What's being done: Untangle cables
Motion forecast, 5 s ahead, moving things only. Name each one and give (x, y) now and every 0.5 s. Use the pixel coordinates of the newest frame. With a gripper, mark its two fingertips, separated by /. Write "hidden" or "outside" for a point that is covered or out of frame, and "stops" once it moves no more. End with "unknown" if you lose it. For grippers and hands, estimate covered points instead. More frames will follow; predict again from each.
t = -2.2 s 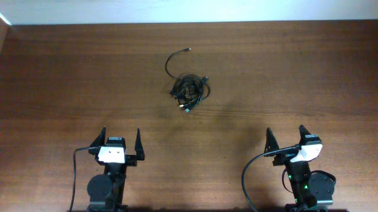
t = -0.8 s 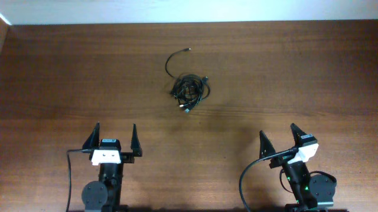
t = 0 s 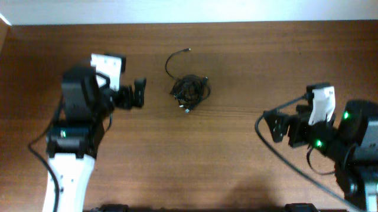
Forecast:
thin black cable: (187, 84) (187, 84) (192, 83) (211, 77) (218, 76) (240, 79) (245, 95) (262, 115) (264, 120) (262, 122) (254, 112)
thick black cable: (191, 92) (191, 92) (195, 90) (209, 82) (217, 78) (238, 77) (241, 88) (249, 106) (247, 113) (242, 117) (236, 110)
black USB cable: (190, 91) (190, 91) (194, 90) (209, 82) (216, 78) (232, 75) (234, 86) (238, 107) (236, 117) (231, 123) (226, 119)
robot's left gripper: (111, 75)/(144, 81) (172, 83)/(193, 92) (187, 81)/(187, 81) (206, 66)/(206, 66) (216, 55)/(216, 55) (196, 57)/(196, 57) (171, 63)/(171, 63) (176, 70)/(181, 70) (171, 69)/(189, 71) (232, 92)/(247, 97) (235, 100)/(236, 101)
robot's right gripper: (265, 112)/(295, 106) (251, 99)/(276, 99) (251, 99)/(276, 99) (228, 86)/(245, 92) (228, 85)/(232, 86) (257, 87)/(257, 87) (284, 97)/(284, 97) (272, 101)/(272, 101) (238, 100)/(262, 107) (281, 98)/(305, 112) (280, 99)/(304, 113)

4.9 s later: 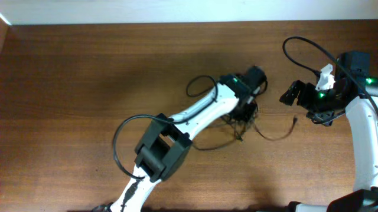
thin black cable: (260, 124) (233, 80) (219, 73) (217, 80) (223, 98) (230, 116) (233, 124) (233, 124) (223, 120) (216, 120) (217, 121)
thick black cable: (237, 121) (229, 81) (215, 73) (211, 77) (213, 87) (214, 97) (214, 102) (213, 103) (209, 97) (205, 99) (210, 88)
black USB cable: (227, 128) (220, 94) (207, 85) (204, 87) (207, 96) (210, 105) (211, 110) (210, 111) (208, 101) (205, 100) (211, 90)
robot's left gripper: (242, 118)/(242, 119) (238, 81)/(238, 81) (207, 59)/(207, 59) (212, 60)/(212, 60) (152, 60)/(158, 59) (152, 61)/(161, 62) (196, 97)/(201, 97) (195, 115)/(199, 115) (205, 88)/(205, 88) (199, 83)/(199, 83) (172, 76)/(172, 76)
robot's right gripper: (282, 99)/(306, 114) (252, 77)/(268, 82) (264, 91)/(264, 91) (211, 80)/(214, 82) (269, 97)/(269, 97) (241, 88)/(265, 100) (264, 94)/(288, 108) (264, 95)/(288, 108) (253, 90)/(276, 101) (203, 80)/(212, 83) (229, 75)/(230, 75)

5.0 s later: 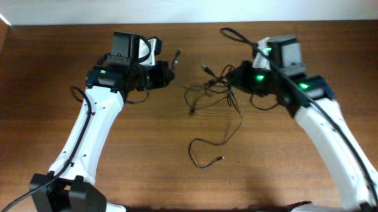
thin black cable: (217, 121) (159, 131) (159, 131) (160, 131) (177, 127) (194, 123) (195, 125) (192, 127) (192, 124) (198, 108) (205, 108)
thick black cable: (210, 88) (165, 100) (165, 100) (162, 96) (179, 97) (196, 97) (199, 104) (198, 113) (197, 108) (193, 82) (204, 85)
black USB cable: (211, 90) (162, 96) (162, 98) (159, 99) (178, 99) (197, 99) (199, 105) (198, 113) (196, 108) (194, 80) (204, 84)
robot's left gripper: (172, 76)/(172, 76) (129, 84)/(130, 83) (162, 87)/(172, 90) (160, 95)/(160, 95) (187, 81)/(187, 81) (204, 82)/(204, 82) (204, 86)/(208, 86) (172, 85)/(187, 89) (179, 101)/(187, 103) (203, 56)/(203, 56) (211, 43)/(211, 43)
robot's right gripper: (229, 75)/(230, 75) (265, 106)/(265, 106) (257, 103)/(263, 105) (257, 103)/(263, 105) (232, 89)/(237, 91) (207, 79)/(216, 80) (223, 71)/(234, 76) (237, 90)/(249, 95) (236, 90)/(249, 95) (221, 83)/(232, 86) (204, 75)/(211, 78)

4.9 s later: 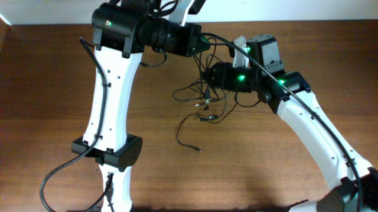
thin black cable: (204, 107) (219, 113) (237, 120) (241, 122) (241, 122) (232, 120) (216, 120) (209, 128) (214, 129) stops
thick black cable: (202, 85) (223, 101) (246, 120) (251, 124) (251, 124) (243, 121) (224, 116) (215, 119) (209, 121) stops
black USB cable: (202, 84) (224, 99) (250, 118) (255, 122) (255, 122) (246, 121) (228, 117) (222, 120) (220, 123) stops
robot's left gripper: (210, 46)/(210, 46) (165, 35)/(165, 35) (141, 74)/(143, 74) (152, 65)/(156, 65) (194, 73)/(201, 75) (194, 70)/(201, 72) (167, 53)/(174, 54) (150, 34)/(163, 39) (202, 79)/(213, 84) (218, 119)/(228, 124) (216, 90)/(216, 90)
robot's right gripper: (203, 75)/(214, 78) (221, 83)/(221, 83) (303, 100)/(303, 100) (246, 90)/(266, 101) (284, 123)/(298, 131) (275, 119)/(275, 119) (245, 54)/(245, 54) (222, 71)/(222, 71) (270, 67)/(296, 78) stops

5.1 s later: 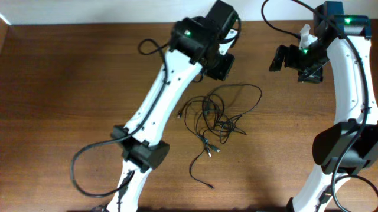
thin black cable: (216, 129) (216, 129) (209, 118) (202, 108) (190, 100) (188, 98) (191, 101) (194, 103) (226, 103) (242, 101) (242, 99)
thick black cable: (208, 120) (208, 120) (209, 101) (207, 82) (193, 68) (184, 66) (178, 72) (172, 78) (190, 111) (199, 127) (199, 127)
black USB cable: (219, 122) (219, 122) (209, 104) (200, 86) (190, 67) (182, 62) (174, 67) (167, 73) (189, 120) (201, 143) (201, 143)
robot's left gripper: (216, 71)/(220, 73) (213, 122)/(220, 122) (213, 123)/(213, 123) (197, 62)/(197, 62) (200, 23)/(200, 23) outside outside (131, 10)/(131, 10) (111, 55)/(120, 52) (135, 49)/(147, 49) (203, 64)/(219, 69)
robot's right gripper: (271, 69)/(297, 79) (271, 70)/(297, 79) (269, 74)/(295, 83) (238, 68)/(260, 70) (209, 66)/(223, 70) (200, 68)/(217, 73) (183, 86)/(191, 92) (216, 98)/(216, 98) (269, 79)/(269, 79) (258, 53)/(258, 53) (280, 63)/(308, 76)

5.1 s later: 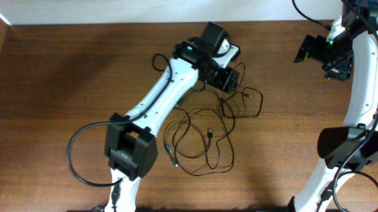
thin black cable: (242, 98) (242, 98) (166, 78) (84, 56) (33, 127) (28, 156) stops
thick black cable: (199, 127) (199, 127) (199, 127) (199, 127) (199, 127) (199, 127) (199, 127) (199, 127) (199, 127) (198, 119) (196, 112)
black USB cable: (201, 143) (201, 143) (201, 143) (201, 143) (201, 143) (201, 143) (201, 143) (201, 143) (201, 143) (201, 120) (202, 97)
robot's left gripper: (217, 76)/(234, 83) (232, 86)/(249, 103) (235, 78)/(235, 78) (75, 28)/(75, 28) outside outside (154, 79)/(185, 83) (197, 106)/(213, 123) (204, 111)/(210, 119) (219, 68)/(219, 68) outside
robot's right gripper: (295, 61)/(323, 75) (294, 62)/(323, 75) (294, 62)/(323, 75) (293, 62)/(322, 74) (291, 61)/(320, 74) (289, 61)/(316, 73) (287, 56)/(318, 64) (282, 66)/(313, 75) (281, 70)/(311, 79) stops

